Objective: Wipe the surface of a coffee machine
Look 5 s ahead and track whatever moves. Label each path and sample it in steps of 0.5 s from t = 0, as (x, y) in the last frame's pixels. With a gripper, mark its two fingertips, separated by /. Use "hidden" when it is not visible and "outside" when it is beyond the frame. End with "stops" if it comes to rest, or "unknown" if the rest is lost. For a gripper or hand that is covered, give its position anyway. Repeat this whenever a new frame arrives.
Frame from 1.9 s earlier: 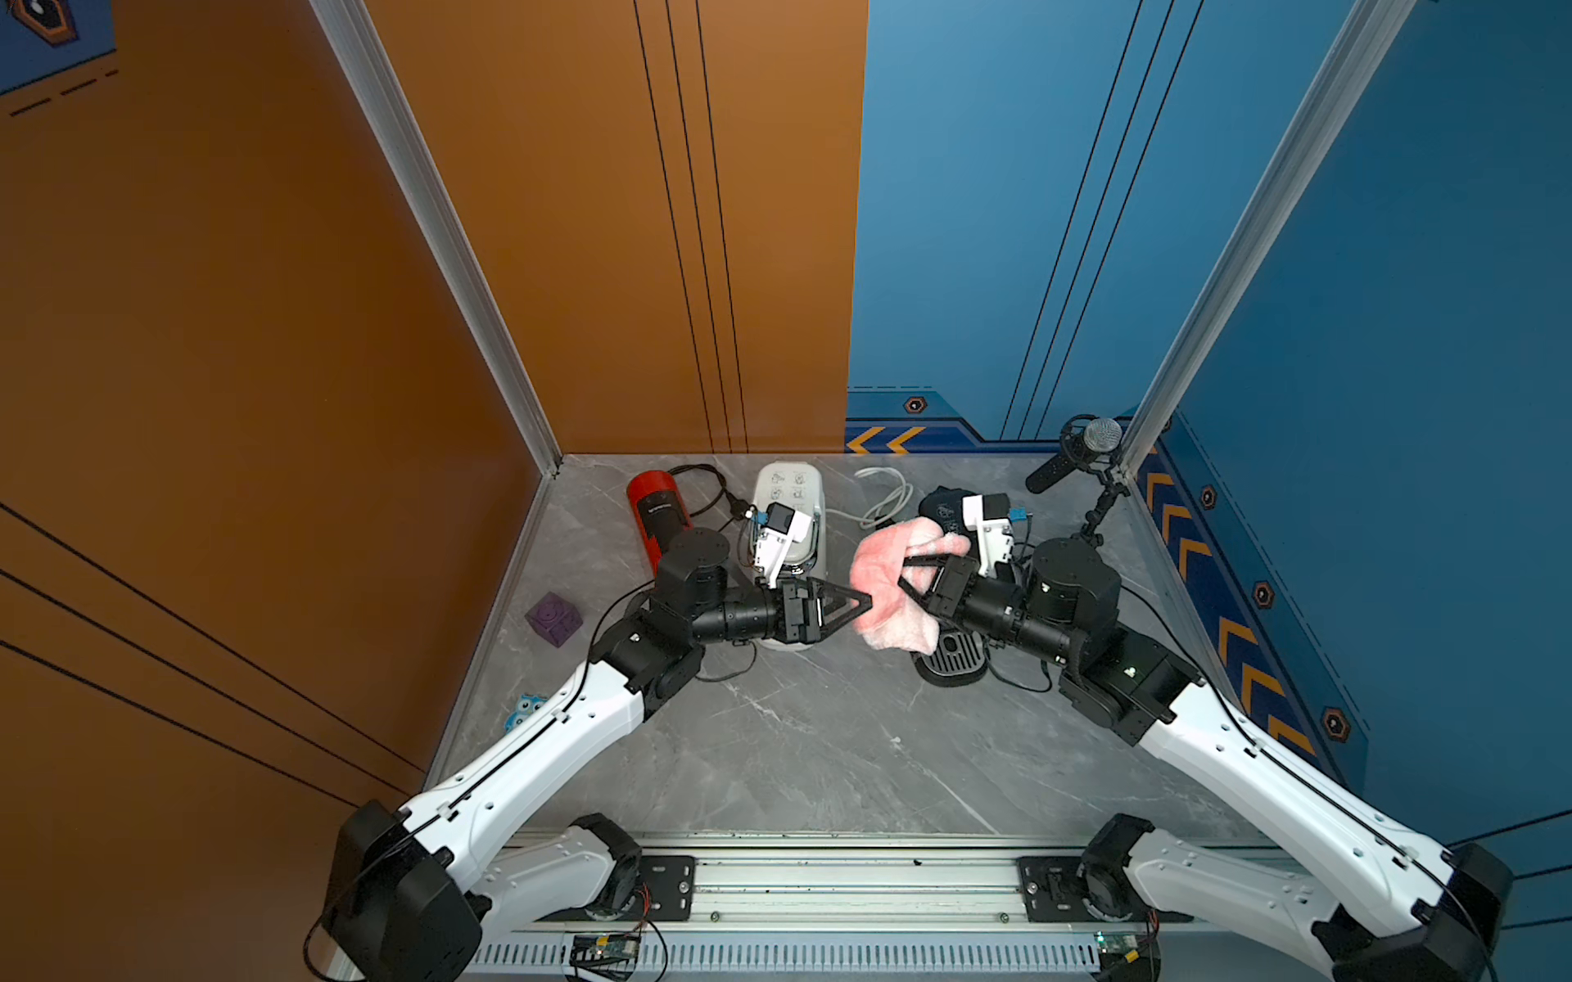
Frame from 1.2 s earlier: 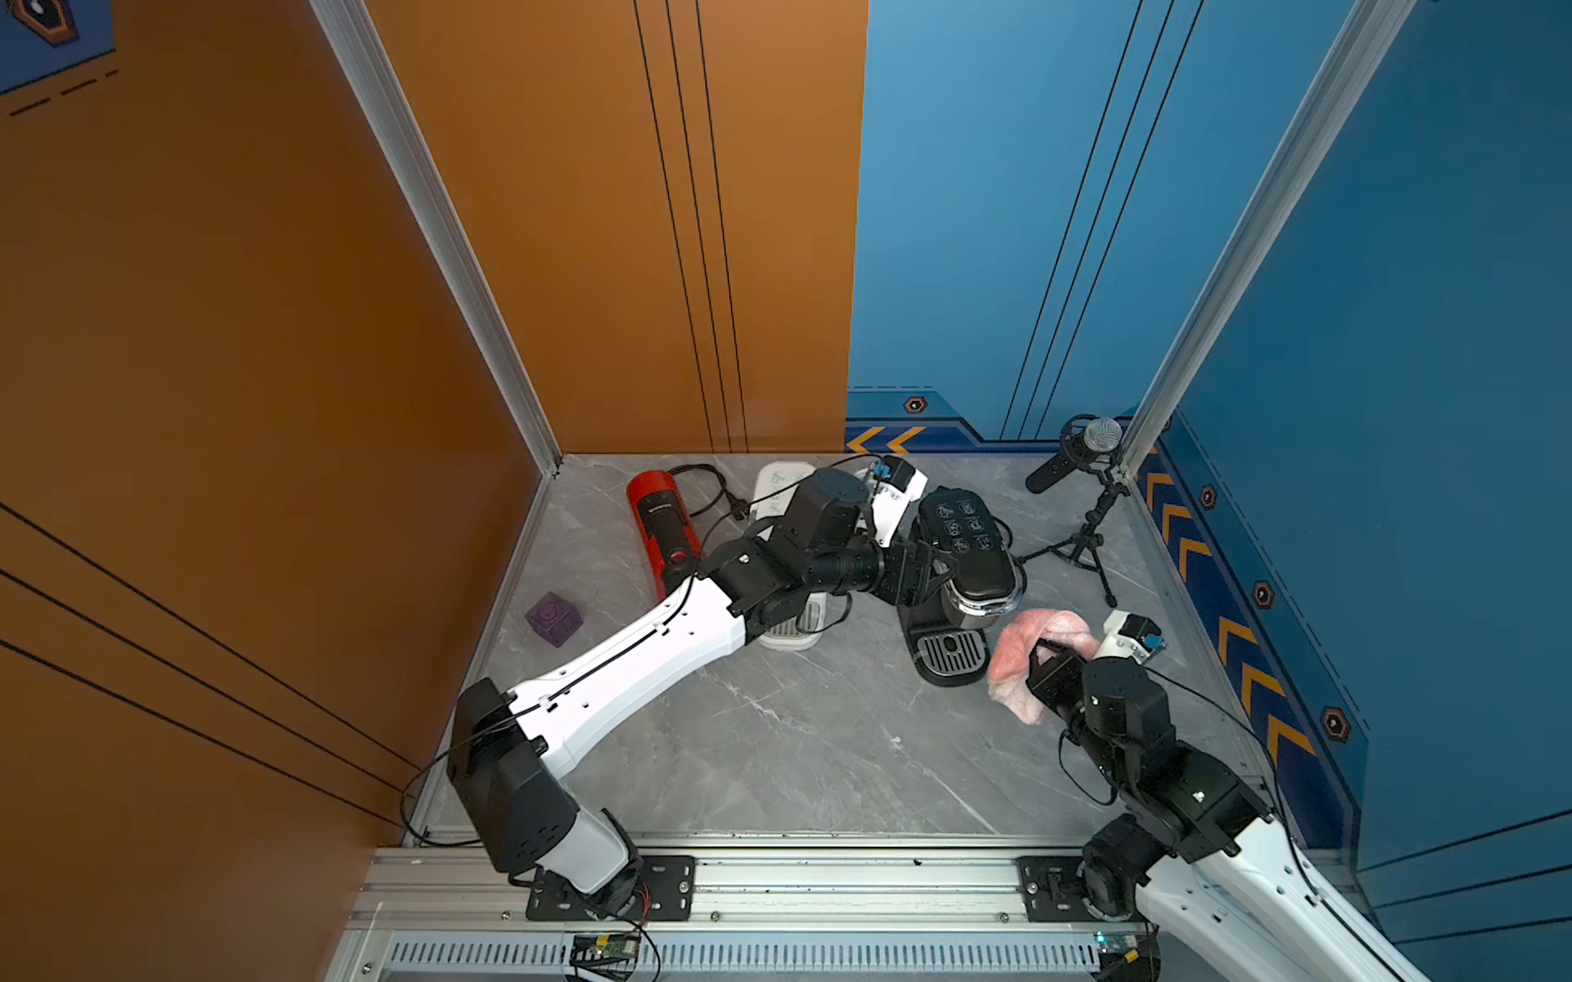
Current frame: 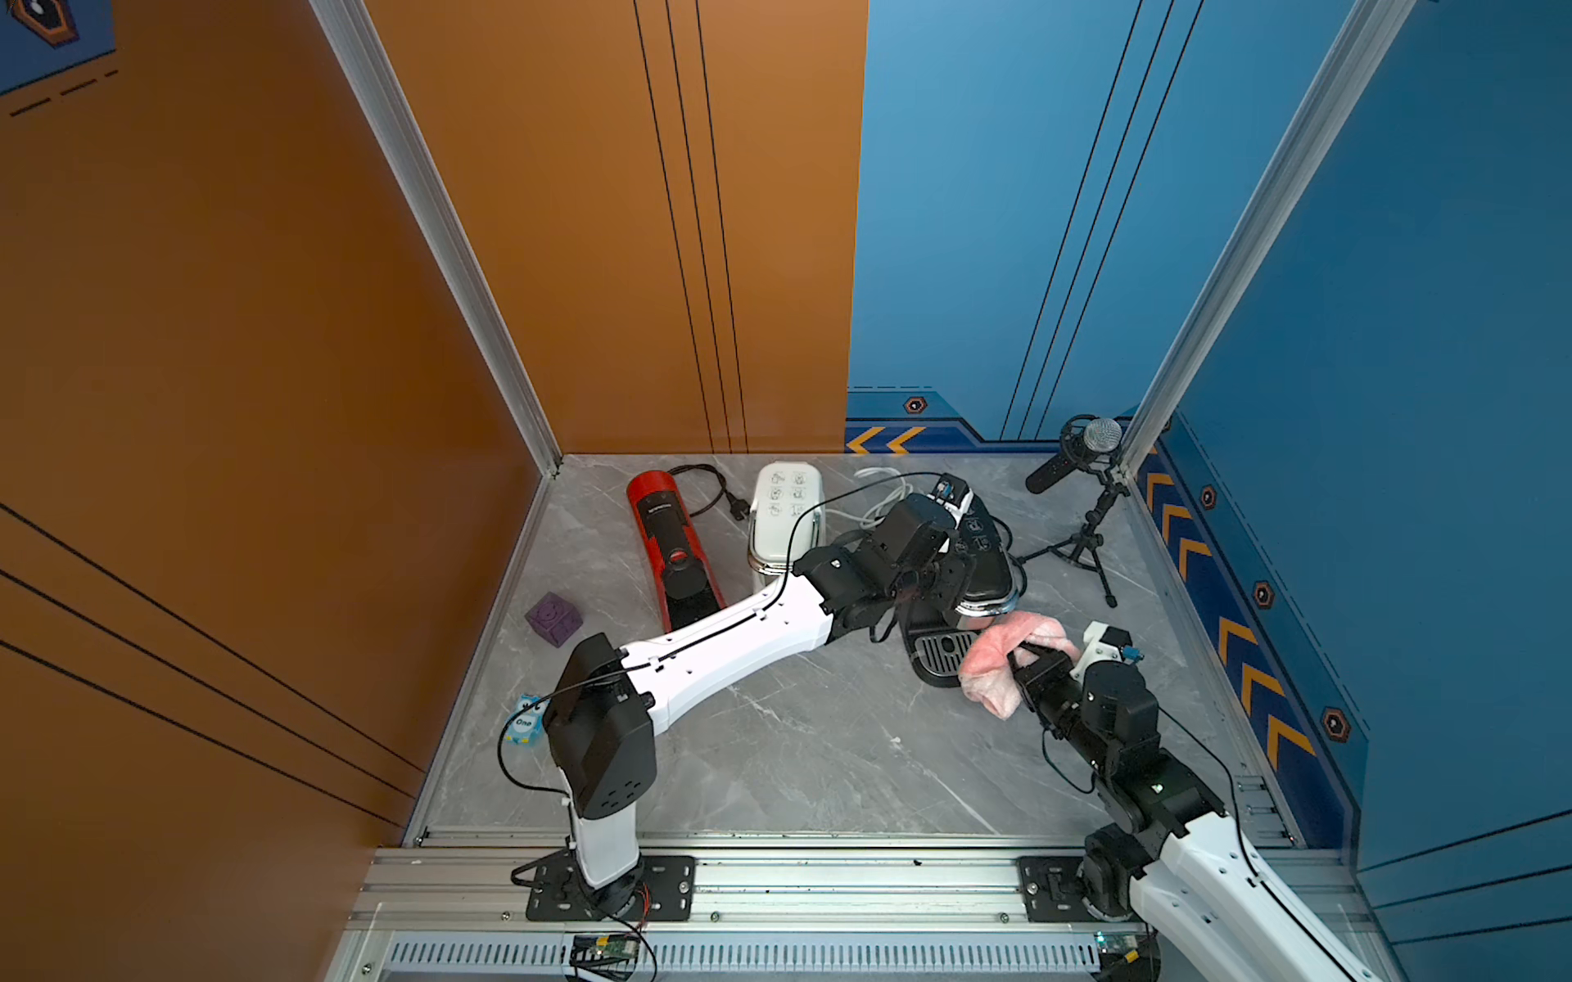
pink cloth: (1010, 660) (992, 649) (961, 650) (972, 648) (994, 643) (965, 654) (960, 652) (1010, 637) (975, 643) (940, 644) (931, 639)
robot's right gripper: (1007, 642)/(1010, 650) (992, 616)/(994, 623) (958, 624)/(961, 631) (951, 628)/(953, 634) (1000, 616)/(1002, 623) (953, 636)/(956, 642) (951, 628)/(953, 634) (1007, 619)/(1009, 626) (974, 611)/(977, 618) (932, 622)/(935, 629) (925, 612)/(927, 618)

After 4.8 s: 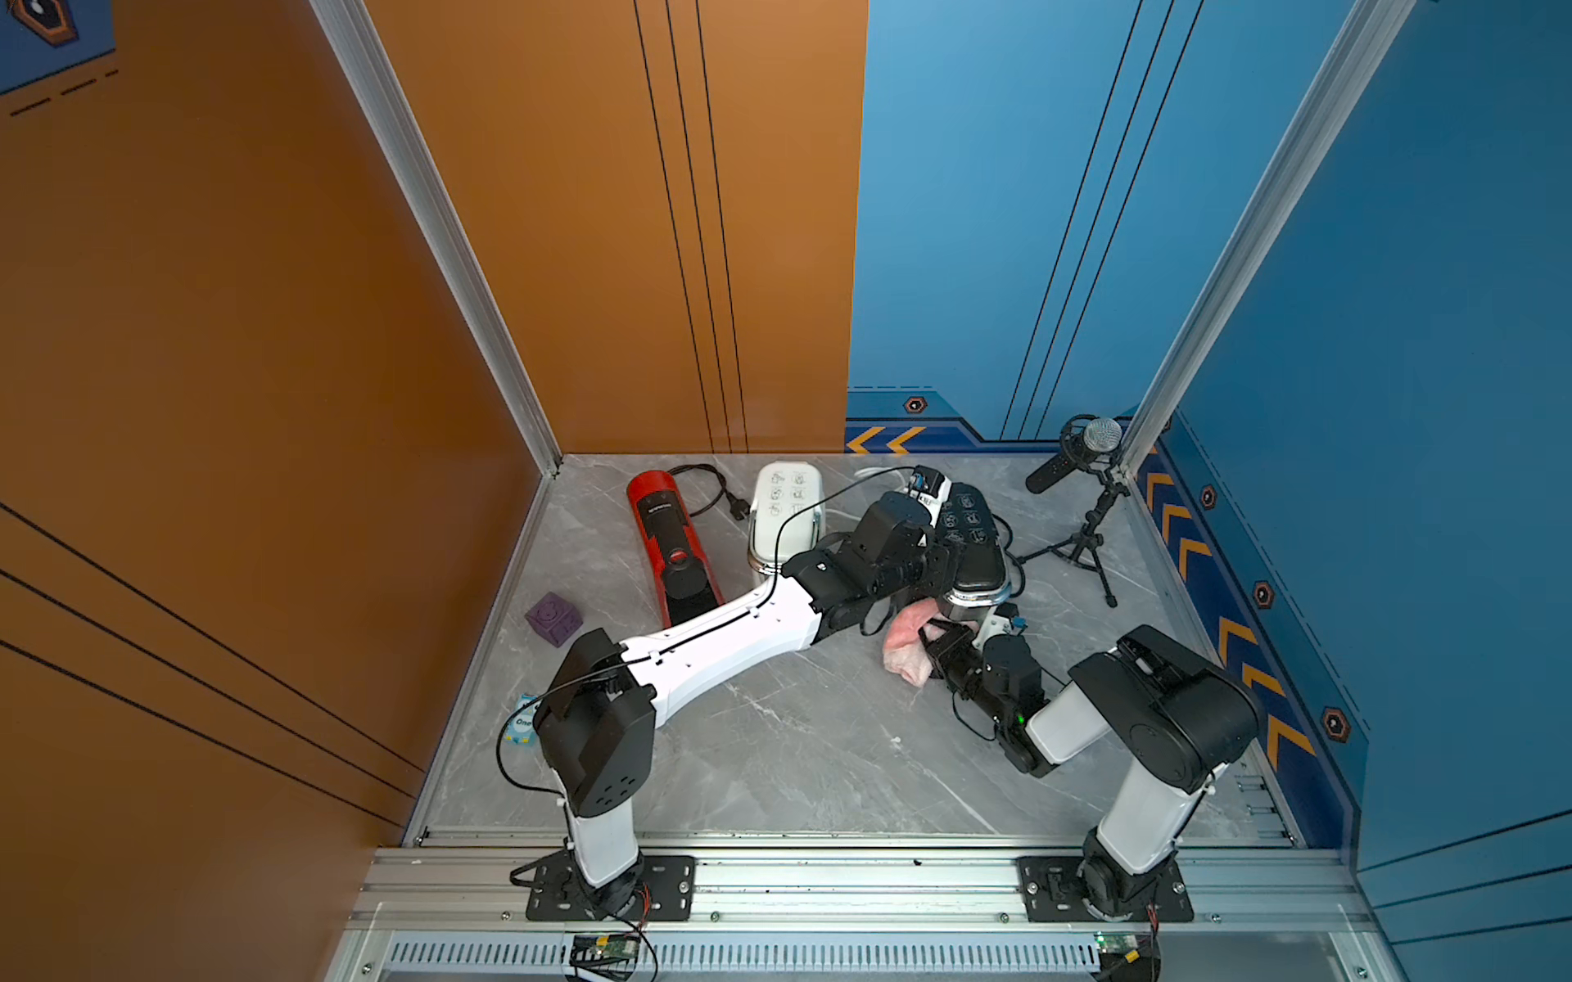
pink cloth: (921, 641) (946, 636) (975, 626) (927, 638) (965, 634) (954, 647) (962, 655) (1001, 657) (971, 644) (936, 642) (934, 648)
robot's right gripper: (918, 618)/(921, 624) (949, 607)/(951, 613) (973, 598)/(975, 604) (922, 618)/(924, 623) (965, 612)/(968, 619) (989, 627)/(993, 633) (950, 631)/(955, 638) (1018, 647)/(1023, 655) (976, 614)/(979, 621) (936, 616)/(941, 622) (939, 627)/(944, 633)

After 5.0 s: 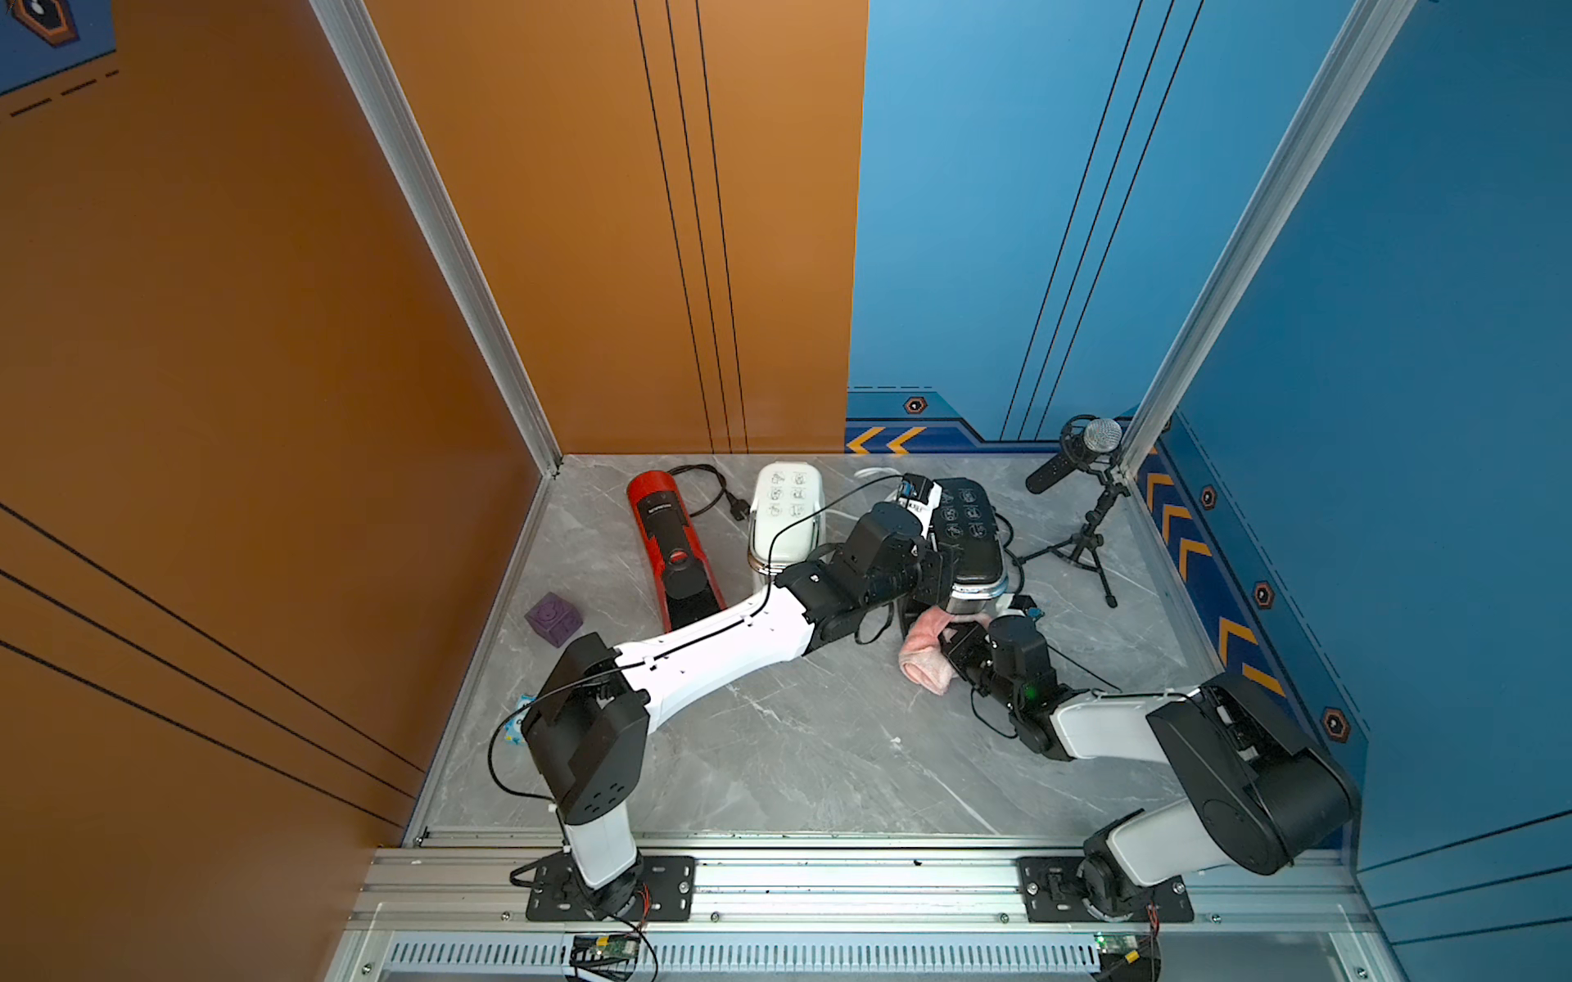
pink cloth: (933, 648) (1010, 646) (997, 621) (965, 614) (978, 628) (924, 705) (878, 720) stops
black coffee machine: (953, 572) (953, 572) (948, 572) (914, 560) stops
robot's left gripper: (930, 550)/(964, 560) (928, 550)/(962, 559) (907, 565)/(943, 577) (842, 623)/(884, 638) (819, 619)/(862, 634) (733, 628)/(785, 638) (707, 636)/(762, 640) (707, 637)/(763, 641) (685, 616)/(756, 624) (538, 577)/(612, 548) (564, 612)/(624, 586)
robot's right gripper: (939, 627)/(944, 633) (1016, 630)/(1021, 638) (988, 606)/(995, 612) (956, 605)/(963, 610) (971, 618)/(978, 624) (912, 692)/(924, 696) (842, 711)/(876, 713) (876, 693)/(922, 695) (915, 656)/(969, 659) (939, 629)/(994, 633) (964, 612)/(1018, 618)

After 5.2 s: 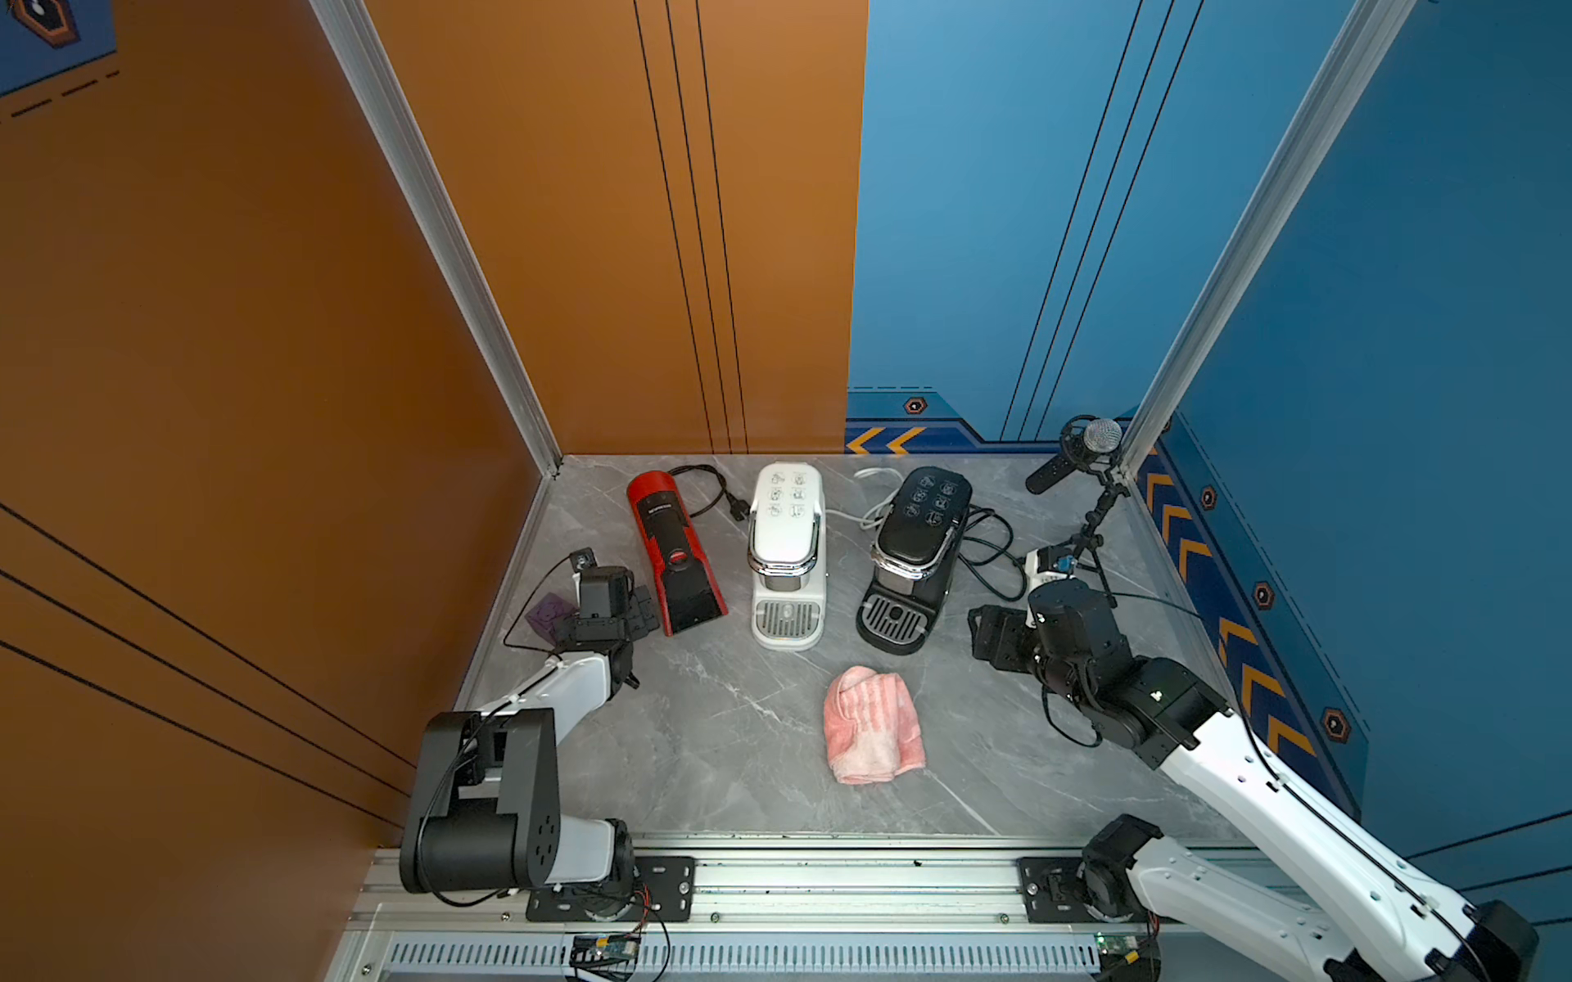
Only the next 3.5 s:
robot's left gripper: (575, 620)/(634, 598) (594, 600)/(654, 589) (597, 596)/(657, 587) stops
robot's right gripper: (970, 615)/(1024, 623) (960, 622)/(1013, 628) (979, 589)/(1048, 597) (1054, 558)/(1125, 571) (1039, 603)/(1102, 614) (1022, 594)/(1083, 601) stops

